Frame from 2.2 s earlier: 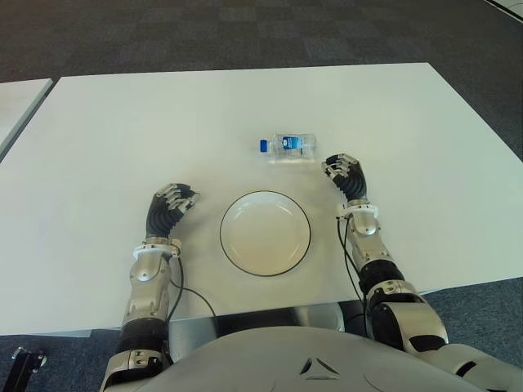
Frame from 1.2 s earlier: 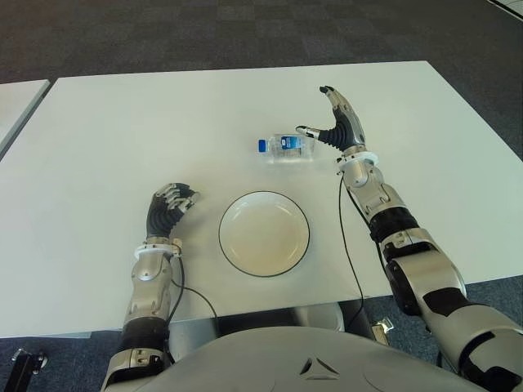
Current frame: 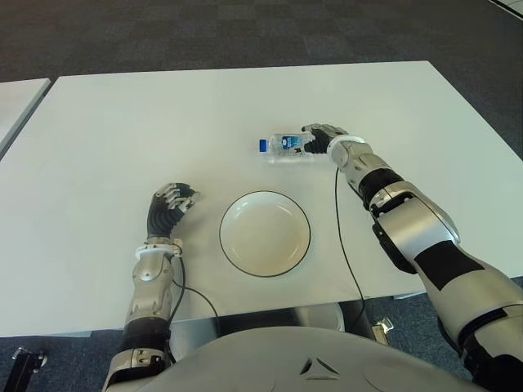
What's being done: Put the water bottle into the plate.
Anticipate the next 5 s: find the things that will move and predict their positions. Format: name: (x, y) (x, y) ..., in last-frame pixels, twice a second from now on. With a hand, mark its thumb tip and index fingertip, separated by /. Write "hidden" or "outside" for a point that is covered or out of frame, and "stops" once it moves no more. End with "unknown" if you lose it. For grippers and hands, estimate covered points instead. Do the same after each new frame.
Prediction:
right robot hand: (294, 150)/(302, 130) (297, 158)/(306, 136) (302, 170)/(313, 145) (303, 171)/(313, 145) (304, 173)/(313, 145) (304, 173)/(311, 141) (299, 160)/(315, 131) (299, 137)/(315, 111) (292, 131)/(306, 104) (290, 140)/(302, 112) (288, 150)/(297, 121)

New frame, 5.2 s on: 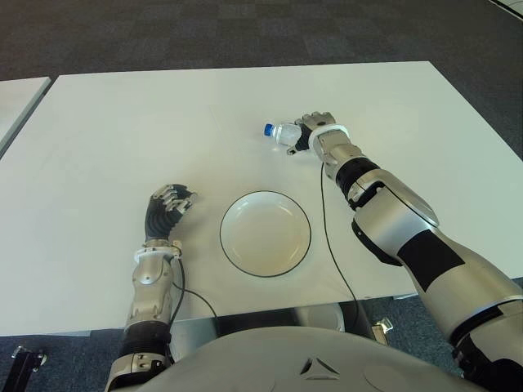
clear water bottle with blue cap: (293, 136) (294, 138) (296, 143) (295, 147) (293, 148) (291, 148) (292, 147) (293, 146) (288, 146) (278, 154) (268, 161)
right robot hand: (288, 153)/(296, 123) (293, 155)/(301, 127) (296, 157)/(305, 132) (290, 164)/(308, 137) (294, 163)/(309, 137) (294, 162)/(309, 137) (293, 160)/(309, 136) (293, 157)/(309, 135) (287, 140)/(305, 125) (289, 119)/(305, 109) (282, 96)/(298, 85)

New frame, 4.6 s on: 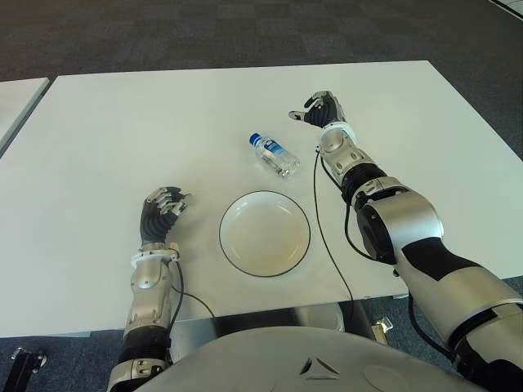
clear water bottle with blue cap: (275, 156) (267, 161) (267, 161) (267, 161) (267, 161) (268, 160) (267, 163) (268, 168) hidden hidden hidden
left robot hand: (190, 195)/(172, 212) (191, 194)/(172, 212) (191, 194)/(172, 212) (191, 194)/(172, 212) (191, 194)/(172, 211) (191, 192)/(172, 209) (189, 192)/(170, 209) (186, 192)/(167, 209) (185, 190)/(166, 207) (185, 187)/(167, 204) (185, 183)/(167, 200)
right robot hand: (289, 114)/(305, 105) (280, 95)/(297, 84) (273, 101)/(289, 86) (254, 117)/(271, 92) (250, 129)/(266, 107) (256, 135)/(272, 115) (259, 143)/(276, 123) (261, 153)/(279, 130) (258, 156)/(275, 132) (252, 154)/(265, 129) (246, 151)/(255, 127)

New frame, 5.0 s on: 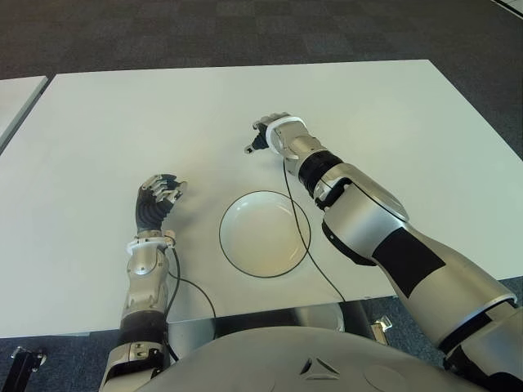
right robot hand: (245, 151)/(254, 127) (239, 144)/(249, 121) (247, 136)/(258, 114) (261, 124)/(276, 105) (271, 117)/(287, 98) (273, 116)/(291, 97) (275, 127)/(292, 109) (280, 144)/(298, 127) (288, 157)/(307, 141) (292, 159)/(315, 144) (294, 159)/(320, 143)

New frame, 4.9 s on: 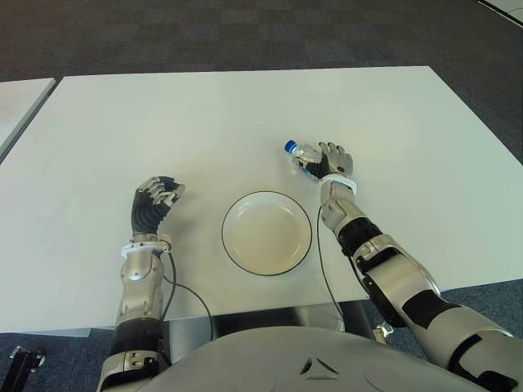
clear water bottle with blue cap: (311, 161) (312, 157) (313, 156) (314, 157) (315, 158) (317, 156) (318, 152) (319, 148) (318, 132) (315, 122) (301, 124)
right robot hand: (294, 159)/(320, 144) (295, 158)/(323, 142) (298, 164)/(324, 141) (301, 169)/(324, 144) (303, 173)/(324, 146) (307, 171)/(328, 145) (306, 166)/(328, 146) (305, 161)/(327, 146) (302, 146)/(326, 131) (298, 143)/(324, 117) (284, 153)/(310, 109)

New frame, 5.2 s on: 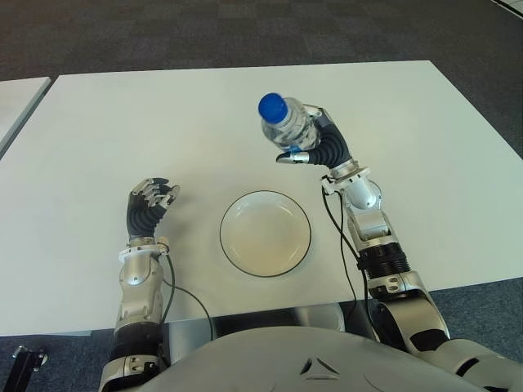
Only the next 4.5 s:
clear water bottle with blue cap: (292, 127) (268, 162) (254, 198) (253, 203) (260, 202) (262, 203) (264, 221) (266, 244) stops
right robot hand: (276, 160)/(301, 107) (262, 195)/(264, 136) (258, 226)/(247, 176) (261, 228)/(250, 181) (268, 221)/(261, 180) (273, 225)/(260, 179) (269, 226)/(251, 179) (256, 223)/(239, 176) (253, 218)/(238, 171) (253, 216)/(237, 169)

